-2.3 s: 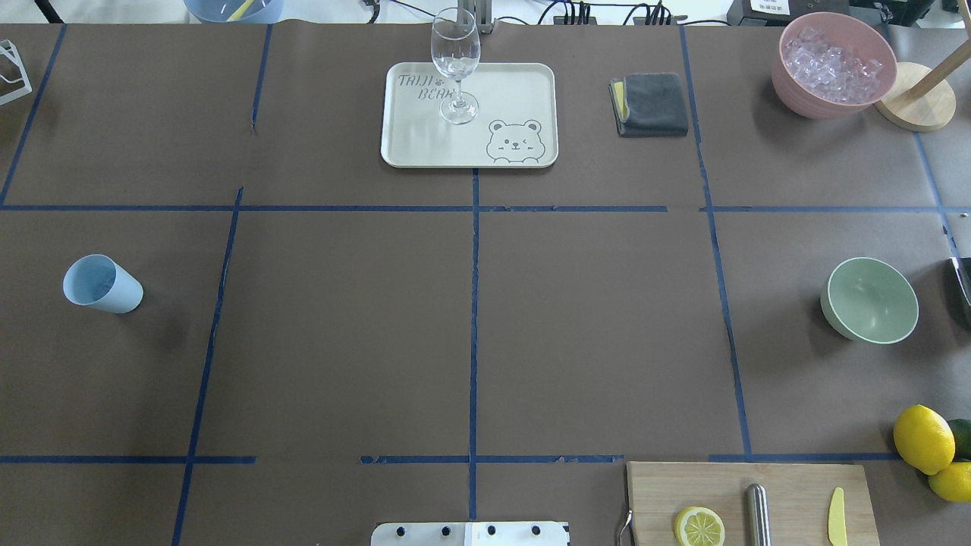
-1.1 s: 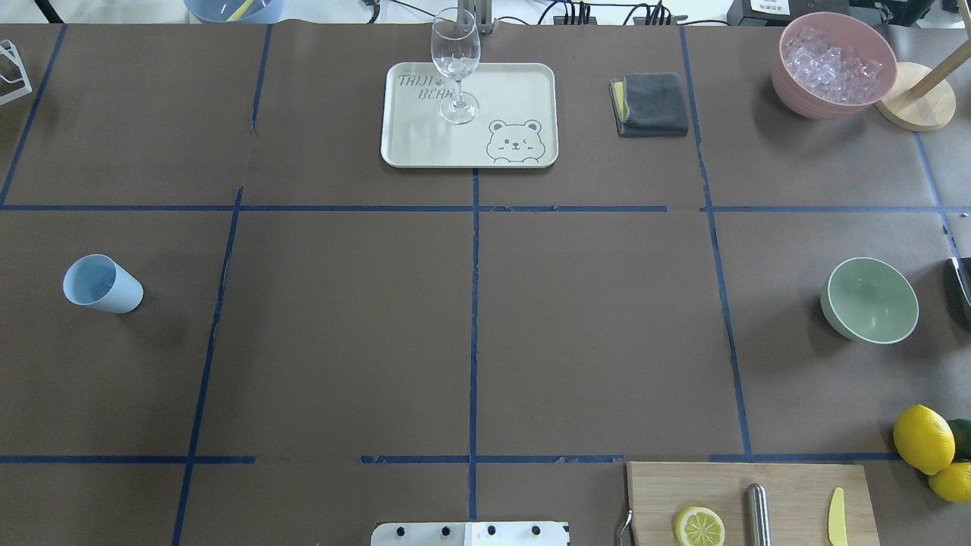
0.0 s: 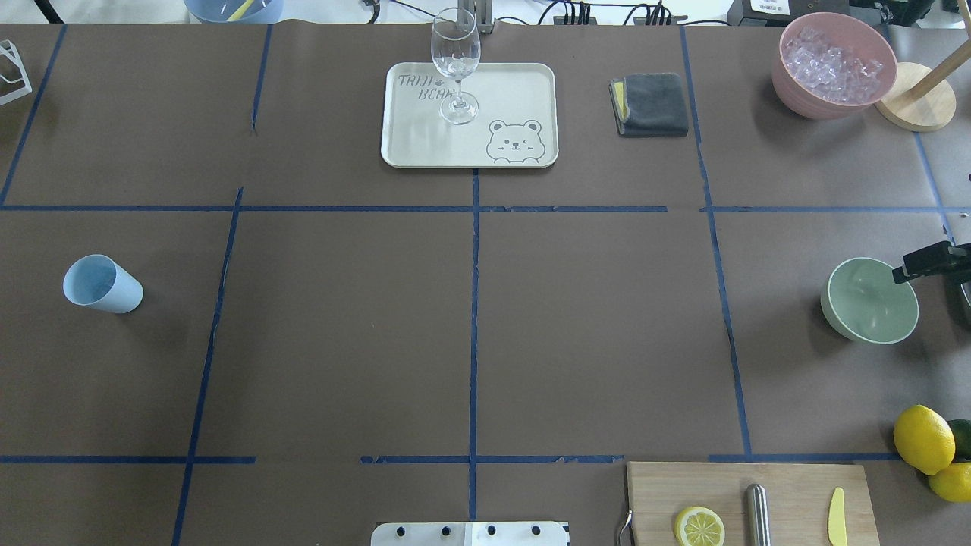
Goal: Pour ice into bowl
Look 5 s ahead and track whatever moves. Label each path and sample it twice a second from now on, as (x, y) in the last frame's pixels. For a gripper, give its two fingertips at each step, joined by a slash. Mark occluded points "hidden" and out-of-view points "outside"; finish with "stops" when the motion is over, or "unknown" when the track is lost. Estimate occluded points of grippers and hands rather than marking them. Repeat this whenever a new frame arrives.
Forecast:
green bowl: (869, 300) (869, 300) (869, 300) (845, 277) (709, 273) (557, 270) (448, 287) (424, 300) stops
robot's right gripper: (896, 281)/(949, 283) (889, 295)/(939, 298) (894, 300)/(924, 301) (889, 288)/(892, 288) (792, 265)/(794, 265) (610, 283)/(612, 284) (483, 309)/(486, 310) (466, 320)/(470, 322) (445, 289)/(482, 310) (495, 247)/(548, 283) (591, 227)/(643, 267)

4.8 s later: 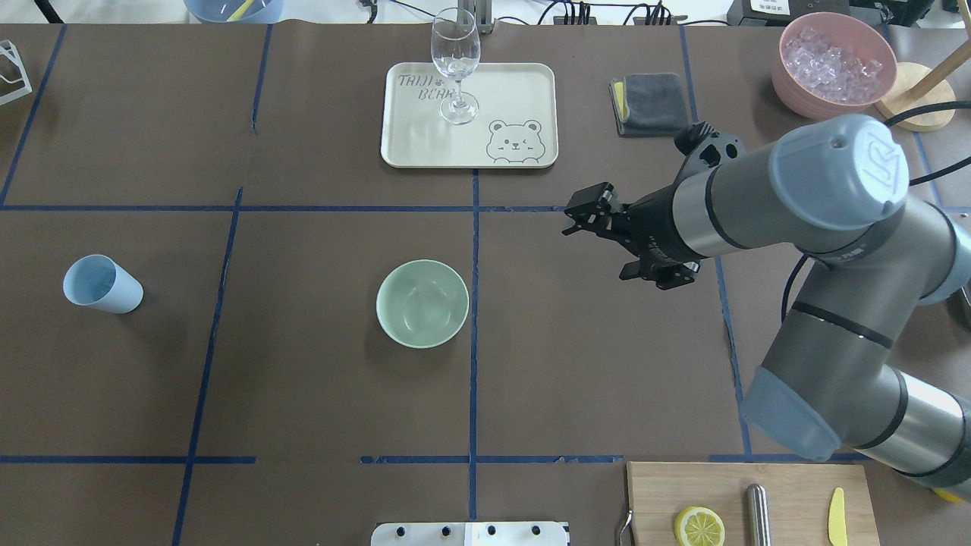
robot's left gripper: outside outside outside outside outside outside/(33, 305) (45, 315)/(104, 322) (78, 313)/(135, 317) (96, 310)/(151, 312) (87, 294)/(143, 294) (93, 279)/(148, 277)
robot's right gripper: (564, 232)/(616, 272) (624, 226)/(676, 263) (647, 226)/(700, 261) (650, 227)/(703, 262) (651, 226)/(703, 261) (652, 226)/(705, 261) stops

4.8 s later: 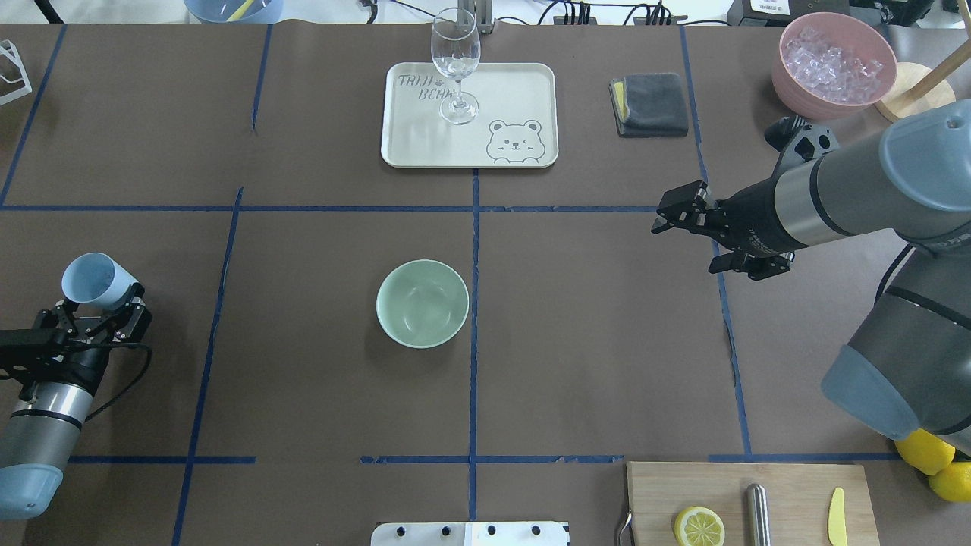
light blue cup: (100, 282) (101, 274) (102, 265) (154, 259) (205, 252) (262, 258) (326, 279) (376, 294) (358, 285) stops
ice cubes: hidden hidden hidden hidden hidden (232, 253) hidden hidden hidden hidden (425, 311)
robot's left gripper: (94, 286)/(149, 284) (99, 266)/(154, 262) (104, 258)/(152, 255) (107, 243)/(149, 243) (174, 221)/(220, 231) (253, 241)/(298, 263) (342, 266)/(379, 293) (374, 263)/(392, 294) (373, 253)/(366, 282) (372, 255)/(356, 282) (371, 249)/(358, 277)

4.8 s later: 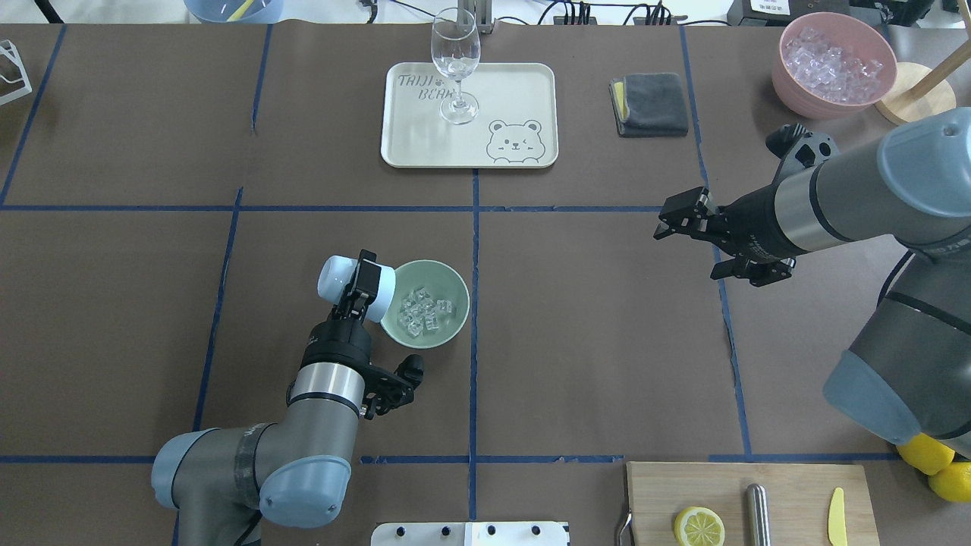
light blue cup: (357, 287) (339, 283) (322, 279) (257, 272) (175, 265) (107, 263) (65, 263) (72, 263) (79, 266) (69, 271) (58, 280)
robot's left gripper: (373, 253)/(357, 280) (354, 246)/(360, 278) (318, 261)/(356, 282) (261, 266)/(306, 271) (191, 252)/(238, 254) (100, 255)/(143, 258) (65, 254)/(107, 258) (88, 251)/(129, 255) (85, 255)/(126, 259) (70, 259)/(111, 263) (60, 267)/(116, 273)

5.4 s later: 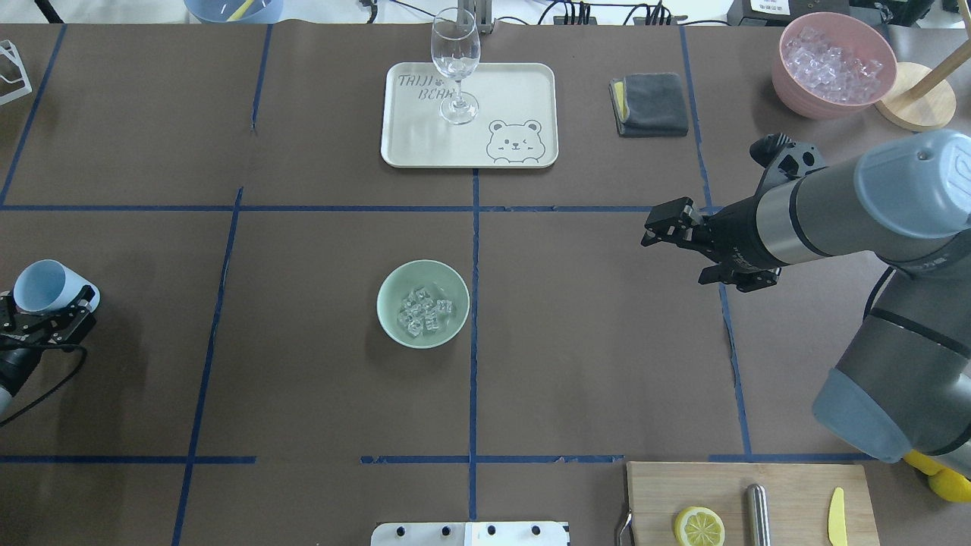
green bowl: (422, 303) (422, 303) (422, 303) (422, 303) (422, 303) (422, 303) (422, 303) (422, 305) (515, 304) (620, 304) (724, 303)
ice cubes: (425, 311) (425, 311) (425, 311) (425, 311) (425, 311) (424, 312) (423, 314) (422, 314) (510, 315) (609, 316) (708, 317)
robot's left gripper: (48, 278)/(104, 285) (29, 304)/(81, 320) outside/(47, 374) outside outside/(1, 311) outside outside outside outside outside outside
robot's right gripper: (648, 241)/(701, 275) (648, 241)/(701, 275) (644, 244)/(697, 278) (575, 270)/(630, 301) (488, 319)/(547, 345) (451, 317)/(507, 340) (444, 312)/(493, 332) (462, 322)/(474, 326) (502, 307)/(504, 308) (632, 302)/(635, 303) (752, 306)/(755, 306)

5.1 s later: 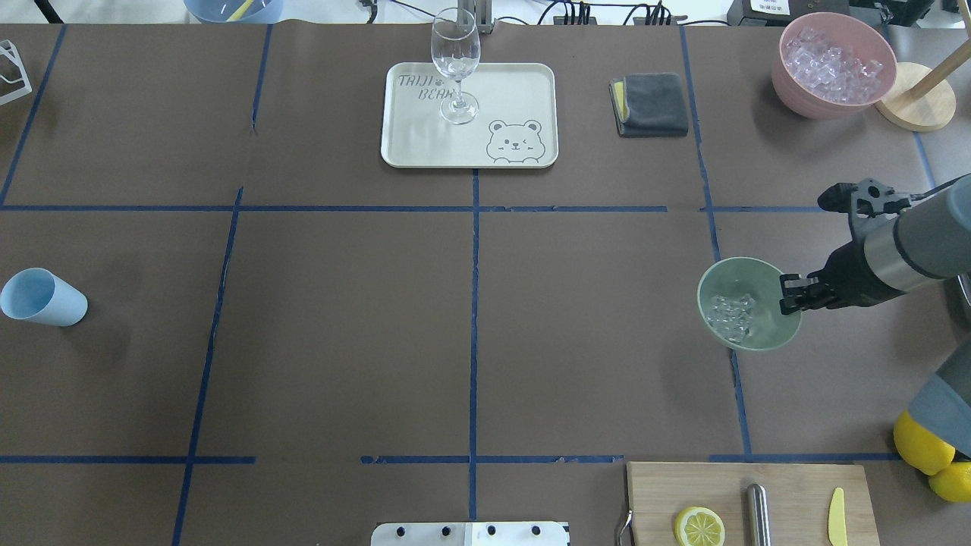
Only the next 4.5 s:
green bowl: (750, 303) (771, 304) (793, 305) (815, 306) stops
ice cubes: (731, 317) (753, 317) (775, 316) (797, 316) stops
robot's right gripper: (777, 307)/(779, 308) (843, 302)/(846, 302) (855, 305)/(857, 305) (849, 303)/(868, 303) (901, 253)/(954, 258) outside outside outside outside outside

